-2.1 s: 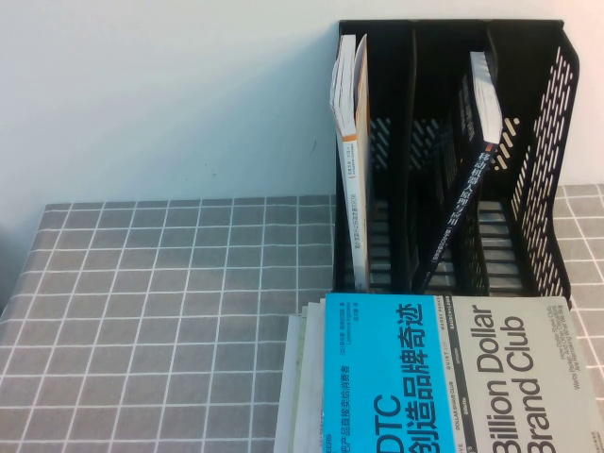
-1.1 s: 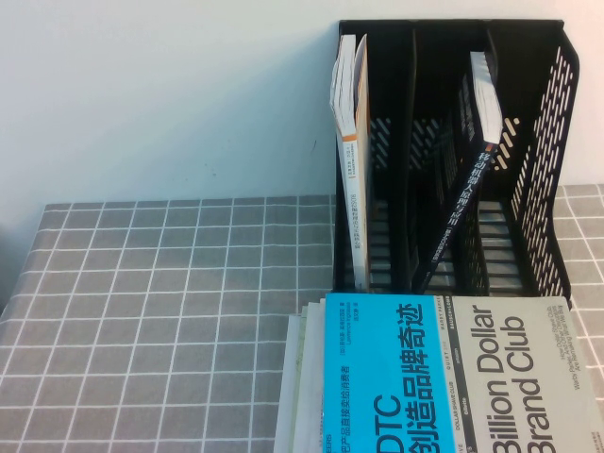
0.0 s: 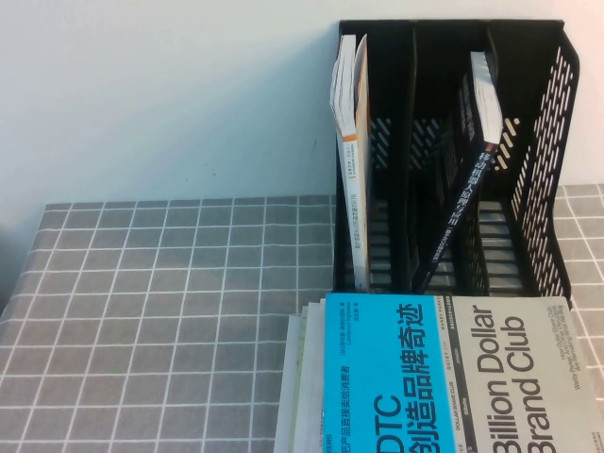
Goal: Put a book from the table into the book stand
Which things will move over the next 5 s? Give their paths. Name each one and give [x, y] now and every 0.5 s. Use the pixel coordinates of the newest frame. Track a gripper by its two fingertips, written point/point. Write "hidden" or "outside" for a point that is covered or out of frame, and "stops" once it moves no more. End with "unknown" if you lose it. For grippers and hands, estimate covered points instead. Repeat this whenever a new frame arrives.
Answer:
blue and grey paperback book: [458, 383] [458, 383] [458, 383] [432, 381] [405, 380] [399, 380] [385, 379] [372, 379] [366, 378] stops
robot's left gripper: outside [74, 328]/[75, 328] [223, 330]/[224, 329] [230, 325]/[255, 300] [216, 340]/[235, 309] [239, 369]/[258, 330] [243, 381]/[261, 338] [279, 394]/[298, 353] [280, 397]/[298, 365] [263, 396]/[278, 368] [268, 391]/[274, 380]
robot's right gripper: outside outside outside [545, 361]/[545, 361] [532, 367]/[532, 367] [526, 362]/[526, 362] [497, 373]/[497, 373] [493, 371]/[493, 371] stops

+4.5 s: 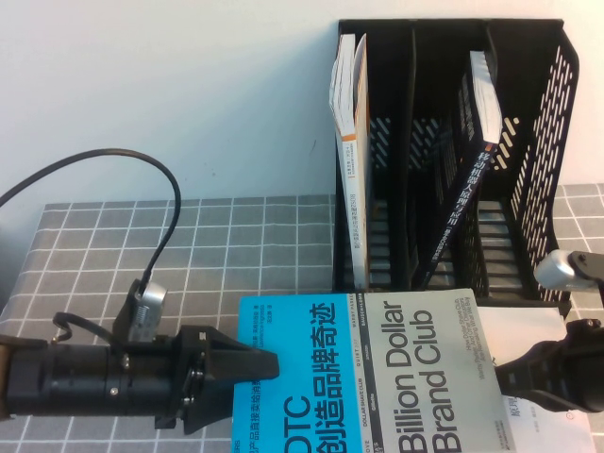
blue and grey paperback book: [366, 378] [365, 377] [354, 329] [332, 219] [462, 90] [465, 109] [471, 125] [485, 139] [509, 147] [530, 148] [521, 136]
black book with white lettering: [460, 170] [460, 170] [460, 170] [460, 170] [460, 170] [434, 167] [427, 166] stops
robot's left gripper: [263, 396]/[278, 368] [268, 391]/[274, 380] [256, 344]/[263, 334] [228, 204]/[237, 193] [343, 23]/[360, 8] [404, 21]/[424, 11] [413, 52]/[434, 46] [425, 47]/[445, 39] [468, 51]/[491, 46] [533, 23]/[560, 17] [516, 13]/[544, 7]
robot's right gripper: [492, 371]/[492, 371] [492, 371]/[492, 371] [513, 269]/[513, 269] outside outside outside outside outside outside outside outside

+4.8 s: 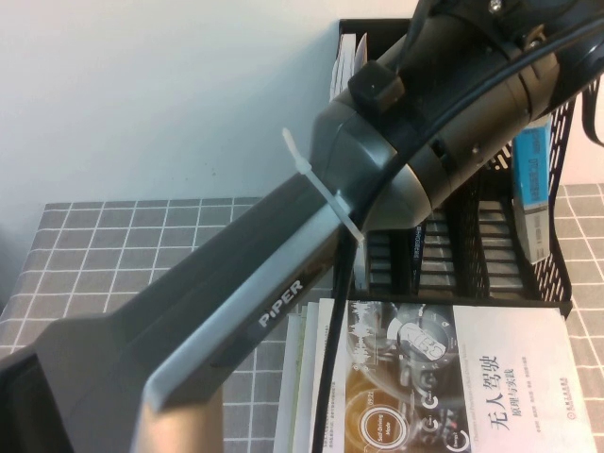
blue and grey paperback book: [530, 144] [507, 125] [507, 150] [506, 168] [505, 176] stops
robot's left gripper: [509, 16]/[537, 10] [484, 2]/outside [495, 55]/[518, 51] [497, 92]/[519, 89] [439, 26]/[475, 15] outside outside outside [159, 56]/[160, 56] [157, 57]/[157, 57] outside

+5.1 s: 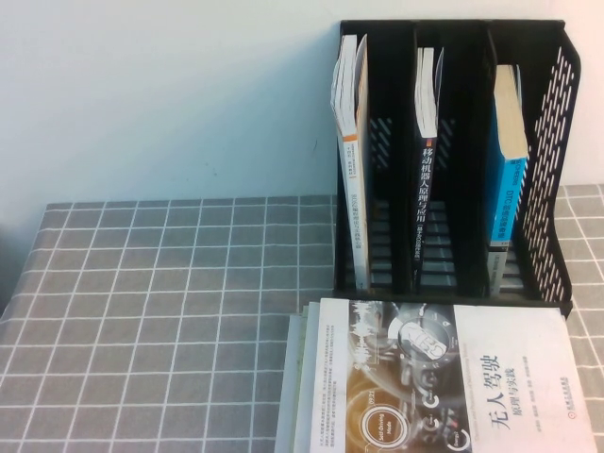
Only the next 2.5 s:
robot's left gripper: outside [4, 432]/[4, 432] outside outside stops

